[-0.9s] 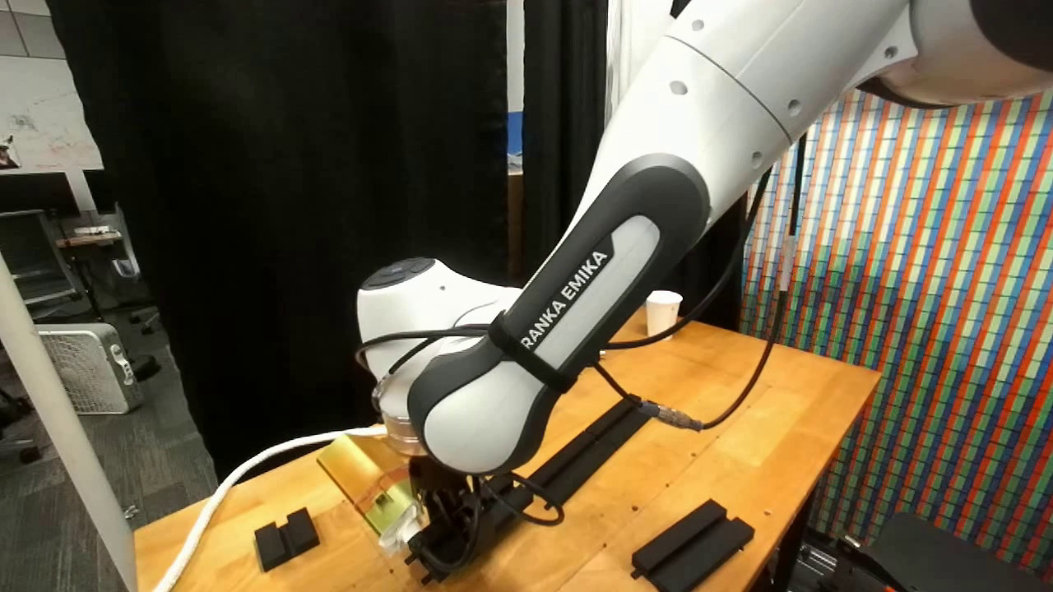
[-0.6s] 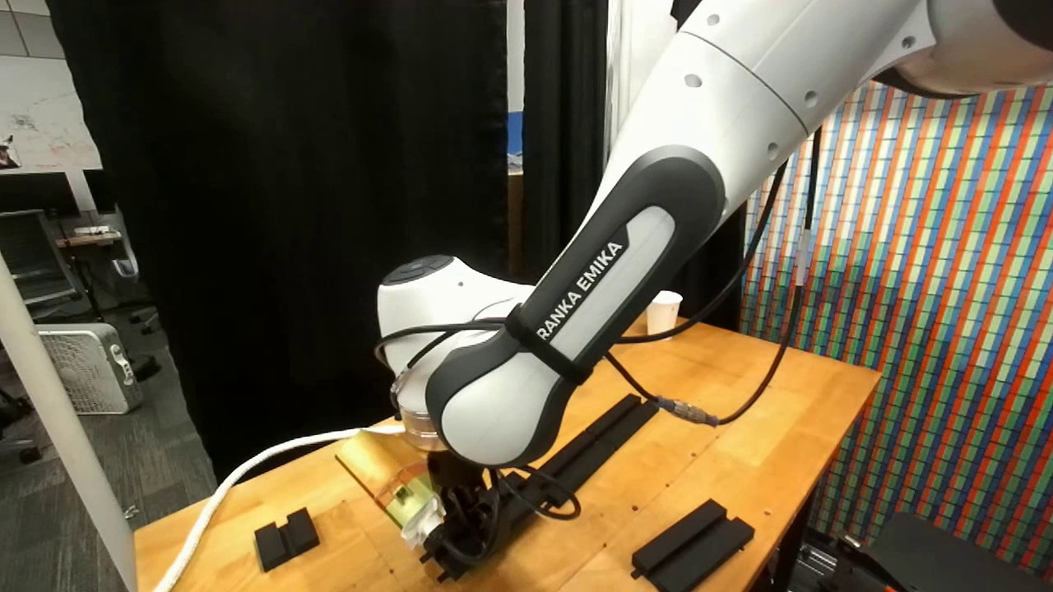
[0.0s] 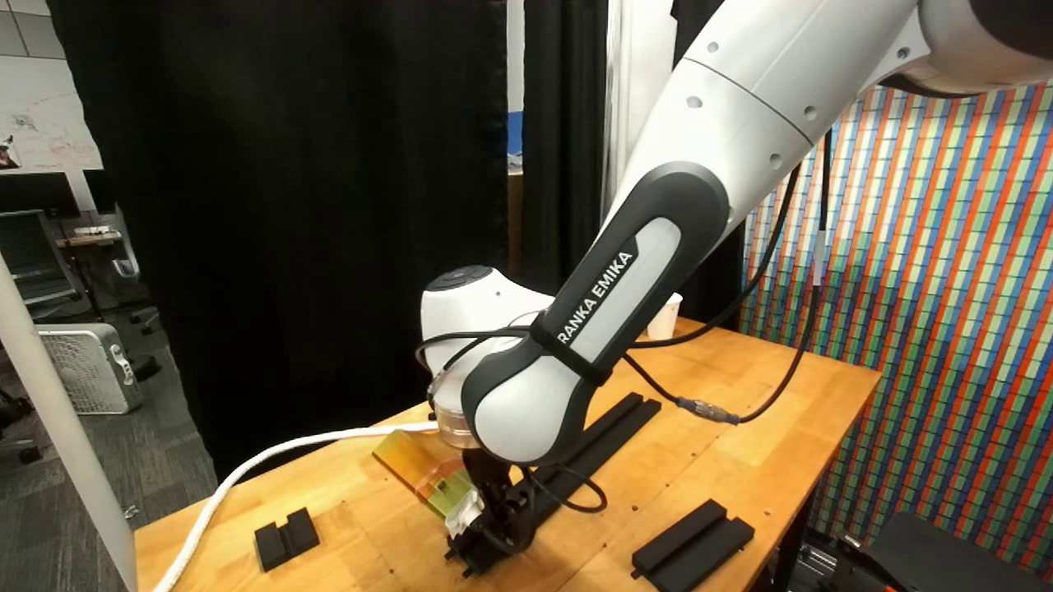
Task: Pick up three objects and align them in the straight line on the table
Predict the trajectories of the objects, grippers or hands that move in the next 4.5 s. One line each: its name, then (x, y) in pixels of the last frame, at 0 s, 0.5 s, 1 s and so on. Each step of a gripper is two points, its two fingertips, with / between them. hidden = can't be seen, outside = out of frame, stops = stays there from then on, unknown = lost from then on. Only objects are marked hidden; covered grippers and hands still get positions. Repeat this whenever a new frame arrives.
gripper: (509, 548)/(476, 521) (517, 539)/(483, 514) (522, 527)/(488, 504) (521, 525)/(485, 501) (522, 526)/(475, 494) (512, 515)/(463, 483) (563, 441)/(506, 416) (668, 372)/(614, 346) (786, 335)/(723, 315) (884, 307)/(816, 297)

